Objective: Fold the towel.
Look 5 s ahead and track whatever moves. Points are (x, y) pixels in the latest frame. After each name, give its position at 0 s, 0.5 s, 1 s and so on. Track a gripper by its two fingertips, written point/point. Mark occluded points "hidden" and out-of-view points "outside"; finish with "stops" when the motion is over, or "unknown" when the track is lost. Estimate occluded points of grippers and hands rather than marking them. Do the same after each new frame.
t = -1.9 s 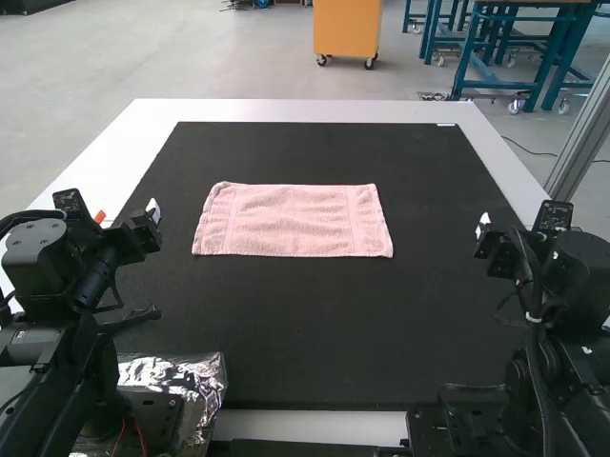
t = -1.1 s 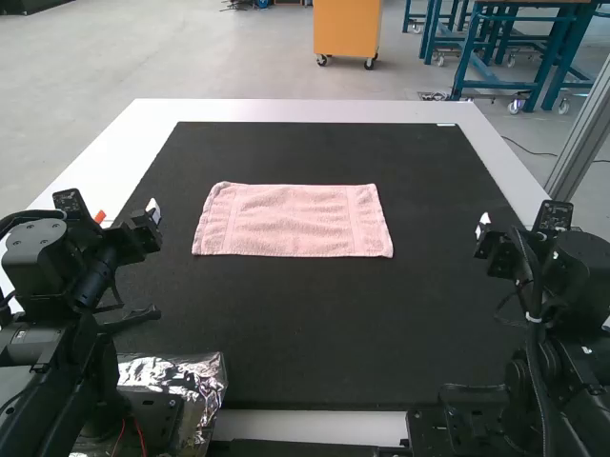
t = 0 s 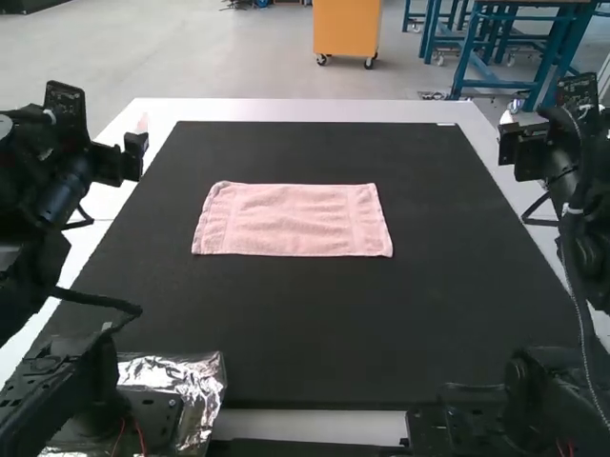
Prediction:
pink towel: (294, 220) (294, 220) (294, 220) (294, 220) (294, 220) (294, 220) (294, 219) (294, 219) (291, 221) (289, 224) (290, 235)
robot's left gripper: (74, 108)/(140, 123) (147, 188)/(188, 187) (162, 185)/(200, 183) (185, 191)/(219, 192) (186, 191)/(220, 193) (186, 197)/(220, 200) (191, 199)/(219, 202) (212, 202)/(212, 202) (205, 199)/(205, 199) (198, 193)/(198, 193) (193, 213)/(193, 213)
robot's right gripper: (510, 114)/(582, 95) (417, 195)/(456, 188) (373, 207)/(406, 198) (364, 190)/(395, 182) (361, 192)/(391, 184) (360, 199)/(389, 192) (362, 200)/(391, 193) (380, 196)/(380, 196) (380, 189)/(380, 189) (383, 194)/(383, 194) (388, 208)/(388, 208)

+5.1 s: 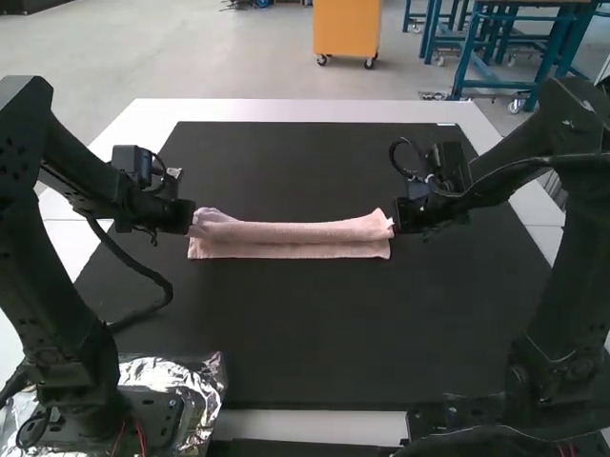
pink towel: (290, 237) (291, 239) (290, 240) (289, 241) (294, 240) (305, 238) (291, 238) (277, 238) (271, 238) stops
robot's left gripper: (193, 221)/(193, 221) (177, 238)/(205, 241) (158, 214)/(196, 212) (160, 214)/(197, 211) (159, 209)/(197, 206) (158, 204)/(195, 201) (129, 202)/(169, 198) (128, 208)/(169, 204) (129, 216)/(170, 211) stops
robot's right gripper: (388, 219)/(389, 219) (381, 238)/(412, 234) (377, 221)/(409, 217) (372, 238)/(393, 234) (397, 236)/(397, 236) (368, 214)/(368, 214) (301, 217)/(301, 216) (262, 224)/(262, 224) (222, 228)/(242, 223) (198, 175)/(226, 167) (253, 196)/(253, 196)

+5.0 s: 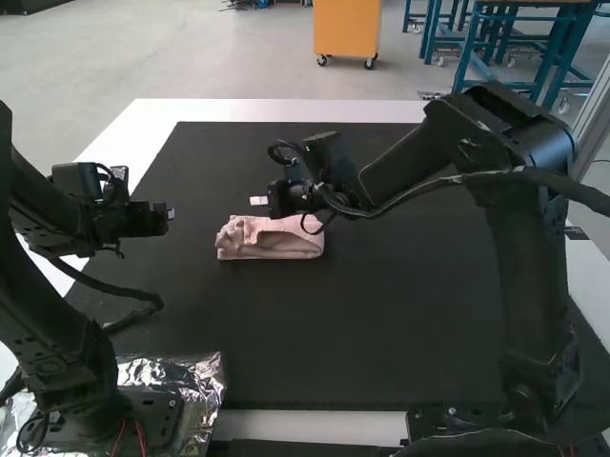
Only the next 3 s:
robot's left gripper: (128, 216)/(169, 212) (128, 216)/(169, 212) (150, 194)/(190, 192) (154, 134)/(199, 135) (71, 69)/(137, 77) (51, 87)/(122, 98) (84, 140)/(154, 158)
robot's right gripper: (253, 196)/(253, 196) (256, 228)/(257, 228) (260, 228)/(260, 228) (321, 36)/(357, 37) outside (599, 51)/outside (498, 140)/(573, 132)

